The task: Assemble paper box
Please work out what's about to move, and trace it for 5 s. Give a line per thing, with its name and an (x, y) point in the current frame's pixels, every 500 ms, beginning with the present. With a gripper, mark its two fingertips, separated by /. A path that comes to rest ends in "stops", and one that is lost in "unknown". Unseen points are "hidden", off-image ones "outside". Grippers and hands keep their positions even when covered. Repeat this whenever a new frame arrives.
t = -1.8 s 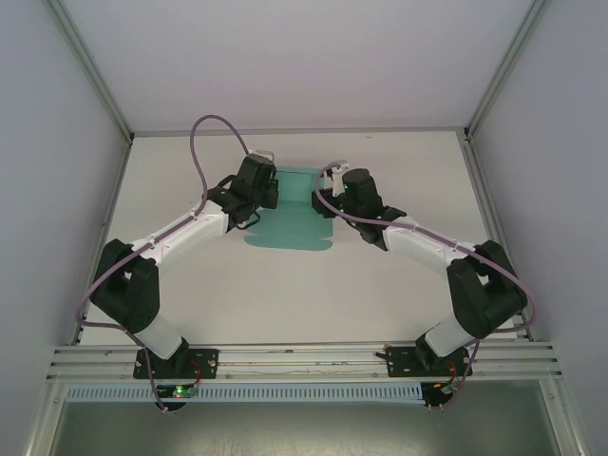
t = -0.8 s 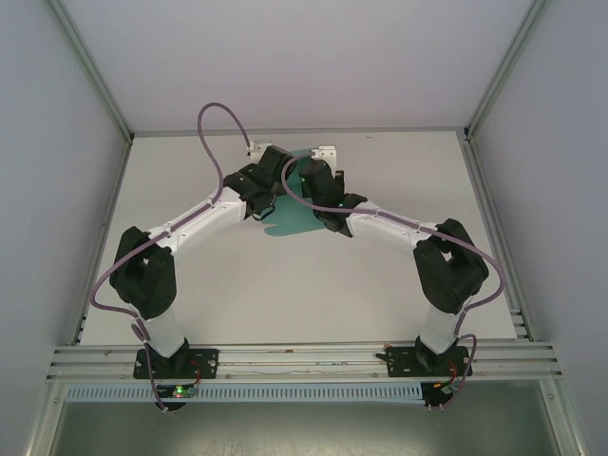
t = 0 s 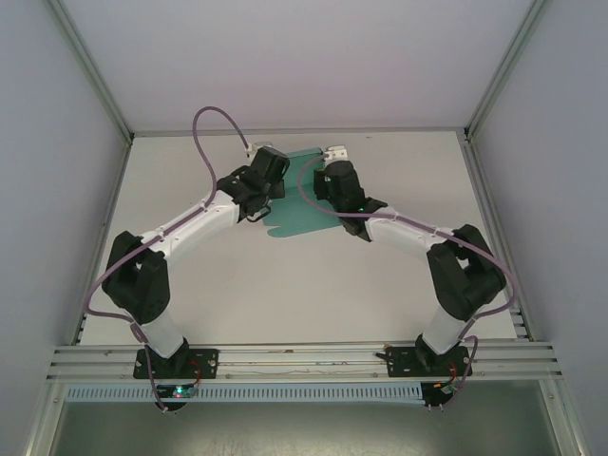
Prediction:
teal paper box: (301, 193) (294, 206) (281, 220) (289, 236) (293, 240) (295, 237) (295, 236) (289, 225) (277, 208) (290, 214) (291, 218)
robot's left gripper: (266, 177)/(268, 177) (264, 184)/(266, 184) (269, 194)/(270, 195) (288, 228)/(288, 229) (289, 205)/(296, 226) (281, 164)/(307, 192) (192, 219)/(226, 213) (193, 223)/(226, 215) (196, 223)/(229, 215) (202, 218)/(234, 210) (245, 238)/(267, 235)
robot's right gripper: (321, 168)/(329, 166) (302, 178)/(330, 167) (341, 173)/(375, 167) (370, 197)/(404, 198) (369, 201)/(401, 202) (343, 197)/(371, 189) (287, 203)/(293, 180) (289, 217)/(291, 201) (299, 209)/(302, 205) (310, 235)/(328, 231) (342, 206)/(375, 210)

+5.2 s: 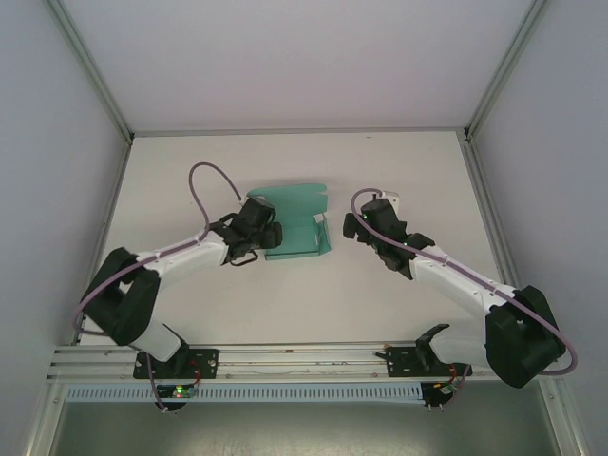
teal paper box: (292, 219) (292, 221) (291, 214) (291, 195) (288, 194) (282, 191) (284, 187) (291, 182) (295, 179) stops
robot's left gripper: (258, 232)/(277, 230) (257, 234)/(269, 234) (264, 232)/(266, 232) (264, 204)/(266, 204) (262, 203)/(264, 203) (255, 202)/(256, 201) (259, 198)/(261, 198) (263, 202)/(265, 202) (267, 199)/(268, 199) stops
robot's right gripper: (351, 218)/(384, 223) (351, 220)/(383, 227) (342, 221)/(372, 226) (330, 209)/(347, 210) (309, 206)/(318, 206) (307, 196)/(311, 196) (308, 202)/(312, 202) (310, 207)/(311, 207) (315, 205)/(317, 205) (317, 202)/(320, 201) (309, 201)/(334, 199)

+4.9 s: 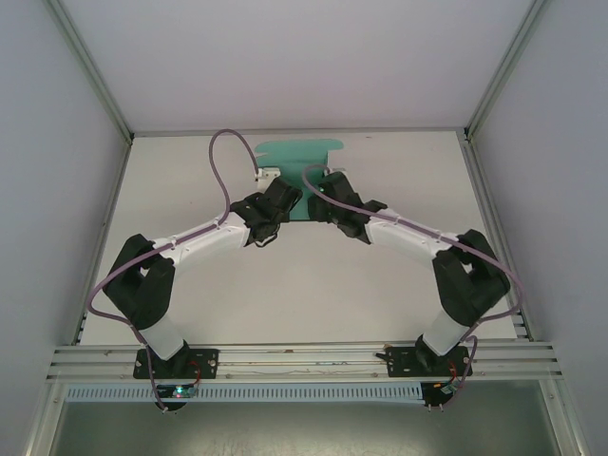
teal paper box: (297, 178) (302, 184) (302, 184) (303, 184) (303, 184) (303, 180) (301, 175) (303, 172) (308, 170) stops
robot's left gripper: (270, 199)/(272, 199) (271, 199)/(272, 199) (271, 199)/(273, 199) (272, 200)/(273, 200) (272, 200)/(273, 200) (275, 198)/(276, 198) (277, 197)/(279, 197) (281, 196)/(282, 195) (285, 194)/(286, 194) (283, 194)/(285, 194) (279, 193)/(280, 193)
robot's right gripper: (312, 202)/(332, 200) (313, 204)/(340, 204) (338, 204)/(363, 206) (323, 197)/(337, 200) (313, 207)/(322, 209) (325, 203)/(327, 204) (327, 199)/(329, 199) (331, 197)/(333, 197) (337, 195)/(337, 195) (333, 195)/(348, 195) (328, 194)/(353, 194)

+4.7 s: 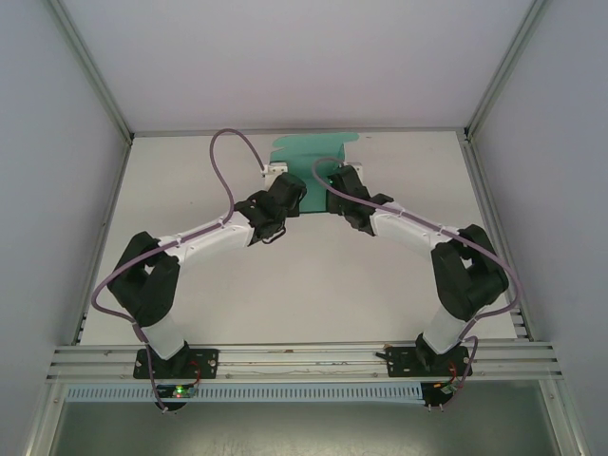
teal paper box: (310, 171) (309, 176) (308, 180) (307, 183) (306, 186) (307, 186) (311, 192) (315, 217) (312, 205) (309, 187) (309, 180)
robot's left gripper: (283, 192)/(284, 192) (278, 195)/(279, 195) (277, 198)/(278, 198) (275, 200)/(277, 200) (272, 202)/(274, 202) (274, 202)/(276, 202) (281, 206)/(282, 206) (290, 216)/(291, 216) (292, 216)/(293, 217) (276, 195)/(277, 196) (274, 188)/(275, 188)
robot's right gripper: (333, 193)/(351, 194) (326, 189)/(356, 191) (324, 186)/(348, 189) (322, 196)/(335, 197) (320, 208)/(334, 209) (331, 196)/(351, 198) (344, 190)/(348, 188) (350, 223)/(350, 222) (351, 229)/(350, 217) (358, 202)/(386, 197) (332, 197)/(345, 201)

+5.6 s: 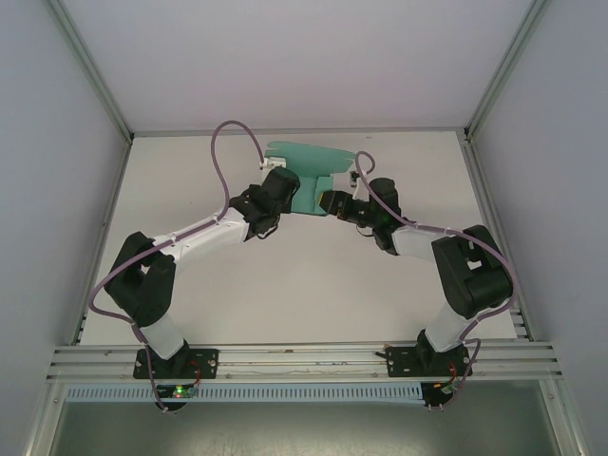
teal paper box: (307, 176) (314, 178) (319, 179) (320, 178) (320, 177) (321, 177) (321, 178) (322, 180) (327, 179) (328, 177) (323, 179)
robot's left gripper: (274, 186)/(276, 186) (277, 188)/(279, 188) (280, 187)/(282, 188) (284, 187)/(285, 187) (283, 188)/(285, 188) (279, 188)/(281, 188) (279, 189)/(280, 189) (280, 189)/(282, 189) (271, 185)/(305, 191) (219, 191)/(253, 187) (273, 194)/(286, 194)
robot's right gripper: (318, 196)/(326, 199) (323, 199)/(326, 200) (326, 198)/(327, 198) (331, 196)/(331, 196) (327, 197)/(333, 197) (319, 188)/(339, 189) (324, 198)/(338, 200) (326, 200)/(327, 201) (336, 197)/(337, 197) (341, 190)/(342, 190) (335, 196)/(336, 197)

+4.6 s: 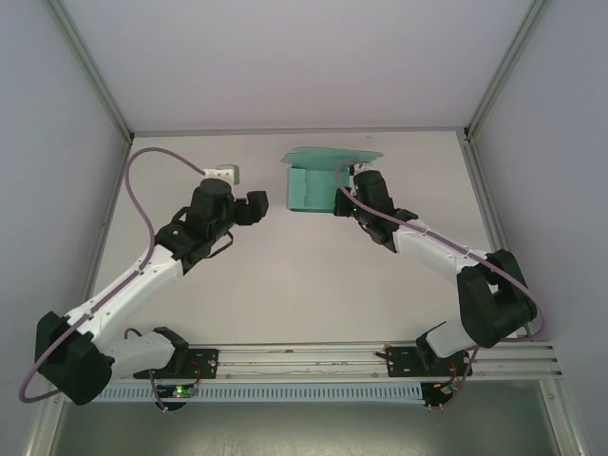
teal paper box: (328, 177) (323, 178) (324, 177) (327, 177) (321, 177) (315, 178) (311, 178) (309, 178) (315, 179) (306, 180) (299, 183)
robot's left gripper: (236, 195)/(262, 193) (276, 193)/(289, 192) (282, 191)/(294, 191) (280, 190)/(295, 189) (286, 190)/(298, 189) (286, 192)/(290, 193) (282, 187)/(283, 187) (277, 193)/(284, 195) (276, 195)/(308, 203) (209, 200)/(238, 189) (273, 190)/(287, 187)
robot's right gripper: (338, 191)/(339, 191) (335, 197)/(337, 197) (339, 197)/(340, 197) (341, 197)/(342, 197) (337, 197)/(338, 197) (335, 197)/(336, 198) (334, 195)/(335, 195) (331, 197)/(332, 197) (331, 197)/(333, 197) (320, 197)/(321, 197) (293, 195)/(294, 194)

